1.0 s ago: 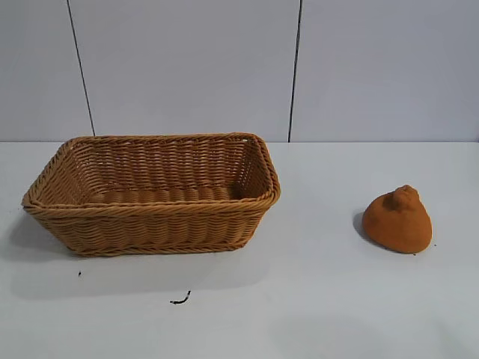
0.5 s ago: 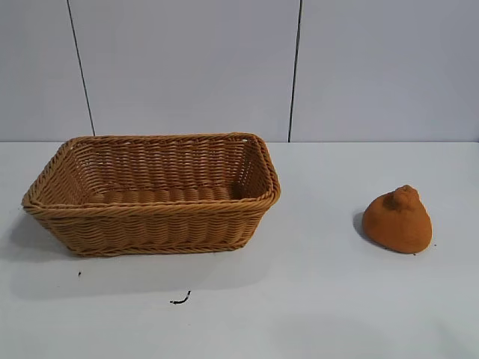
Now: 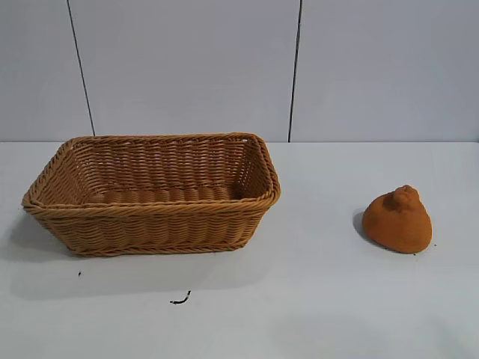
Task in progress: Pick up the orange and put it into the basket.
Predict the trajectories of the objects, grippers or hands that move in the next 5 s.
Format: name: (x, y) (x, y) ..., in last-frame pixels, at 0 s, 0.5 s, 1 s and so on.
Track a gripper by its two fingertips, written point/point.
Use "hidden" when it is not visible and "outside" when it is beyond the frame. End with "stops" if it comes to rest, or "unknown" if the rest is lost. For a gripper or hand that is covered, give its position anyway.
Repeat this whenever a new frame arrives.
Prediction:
orange with knobby top: (397, 220) (397, 220) (397, 220) (397, 220) (397, 220) (398, 214) (394, 176) (351, 86) (245, 89) (170, 130) (173, 167)
black robot gripper: outside outside outside (397, 112)/(472, 125) (378, 190)/(443, 200) (394, 209)/(424, 207) (395, 171)/(416, 160) (354, 80)/(376, 71) (248, 85)/(270, 74) (170, 124)/(195, 114) (159, 137)/(211, 127)

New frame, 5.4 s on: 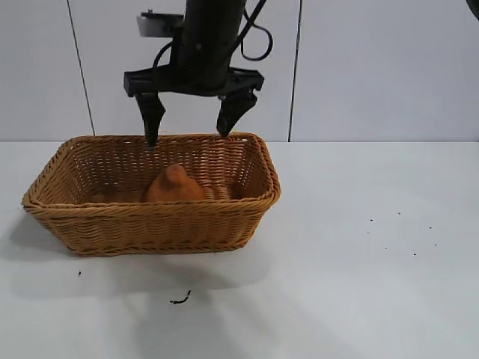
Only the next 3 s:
black robot gripper: (151, 147)/(223, 137) (247, 107)/(312, 103) (352, 97)/(417, 101) (398, 126)/(463, 131) outside outside outside

